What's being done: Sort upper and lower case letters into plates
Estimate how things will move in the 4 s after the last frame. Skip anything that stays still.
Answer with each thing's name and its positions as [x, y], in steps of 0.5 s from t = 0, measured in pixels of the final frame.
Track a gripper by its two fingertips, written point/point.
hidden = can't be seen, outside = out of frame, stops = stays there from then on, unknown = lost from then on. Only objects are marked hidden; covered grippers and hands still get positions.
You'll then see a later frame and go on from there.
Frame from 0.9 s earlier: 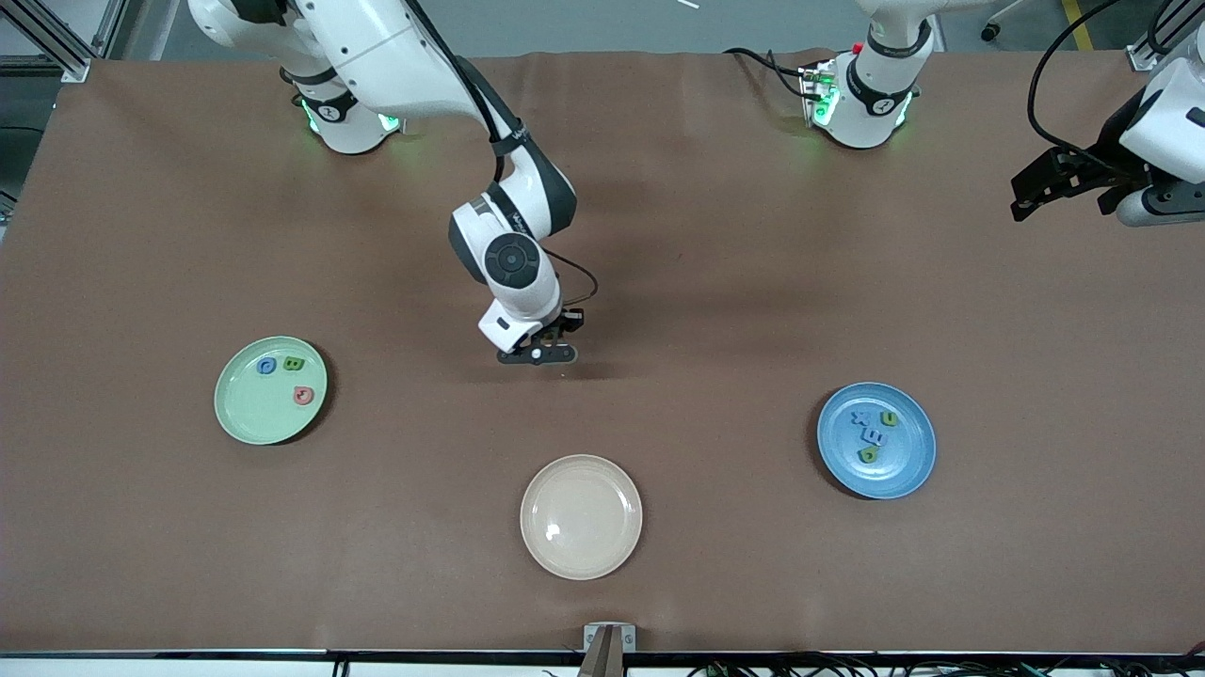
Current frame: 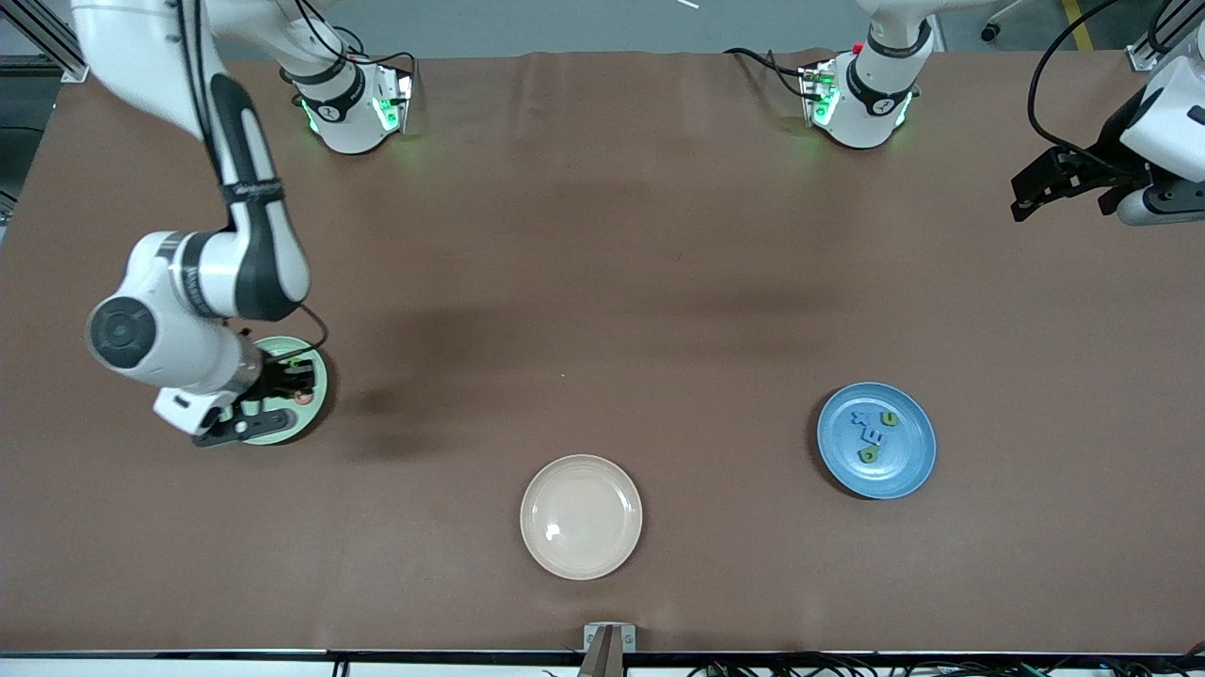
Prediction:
robot's right gripper: [287, 394]/[307, 389] [250, 416]/[267, 409] [265, 415]/[281, 407] [246, 418]/[292, 399] [243, 420]/[292, 400] [237, 418]/[287, 404] [208, 406]/[262, 395] [186, 369]/[244, 362] [116, 291]/[182, 285]

